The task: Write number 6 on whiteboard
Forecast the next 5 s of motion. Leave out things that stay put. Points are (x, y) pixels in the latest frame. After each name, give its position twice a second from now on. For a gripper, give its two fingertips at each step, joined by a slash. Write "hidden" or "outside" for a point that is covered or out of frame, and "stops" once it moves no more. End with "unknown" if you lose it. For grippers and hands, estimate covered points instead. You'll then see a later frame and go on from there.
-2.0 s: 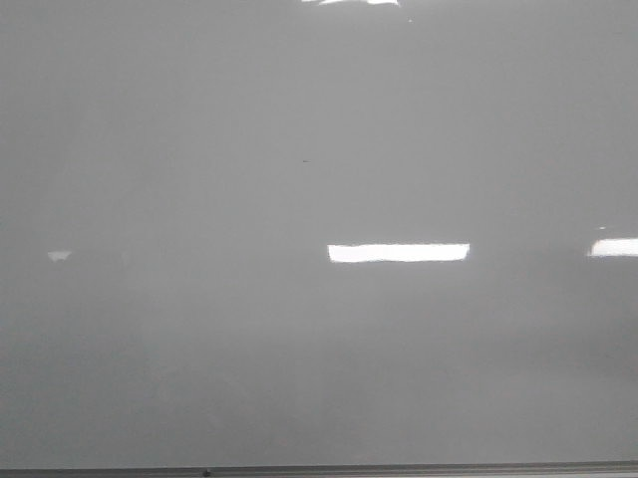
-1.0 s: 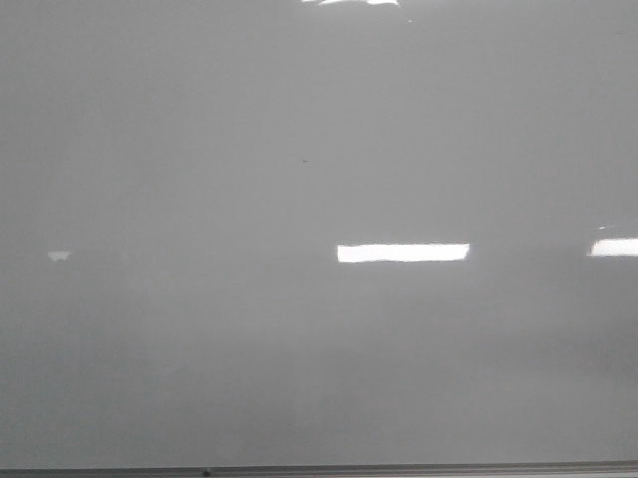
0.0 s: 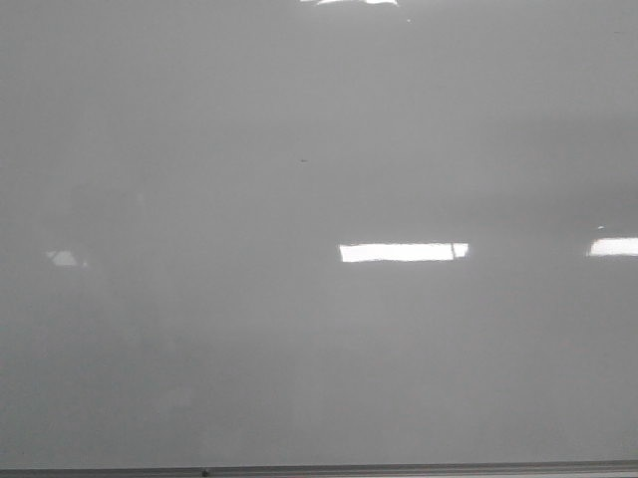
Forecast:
white marker with black tip and taped grip: hidden hidden hidden hidden hidden hidden hidden (312, 148) (321, 143) (341, 151) (480, 102)
left gripper: outside outside outside outside outside outside outside (265, 211)/(269, 171) (275, 203)/(279, 163) (292, 196)/(293, 142) (272, 173)/(290, 142)
right gripper: outside outside outside outside outside outside outside (401, 149)/(431, 72) (351, 132)/(373, 84) (352, 140)/(360, 102) (512, 86)/(513, 55)

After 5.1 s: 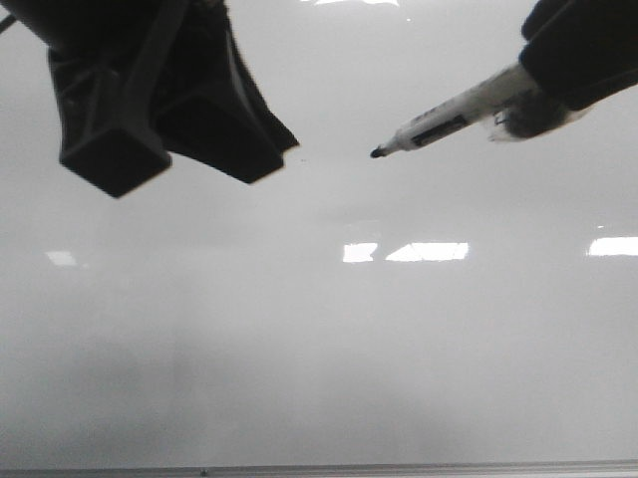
white marker with black tip and taped grip: (502, 93) (514, 73) (423, 22) (360, 94) (331, 146) (357, 103) (372, 88) (318, 99) (263, 110) (259, 107) (228, 101)
left gripper: (267, 169)/(289, 143) outside outside outside outside outside outside outside (237, 171)/(247, 98) (231, 150)/(241, 103) (195, 141)/(201, 108)
right gripper: (538, 76)/(538, 46) (552, 59)/(556, 31) (440, 25)/(445, 11) (369, 91)/(385, 78) (341, 140)/(361, 127) (371, 100)/(389, 85) (407, 99)/(416, 69) (360, 113)/(361, 74) (313, 127)/(307, 80) (331, 126)/(327, 72) (407, 122)/(417, 46)

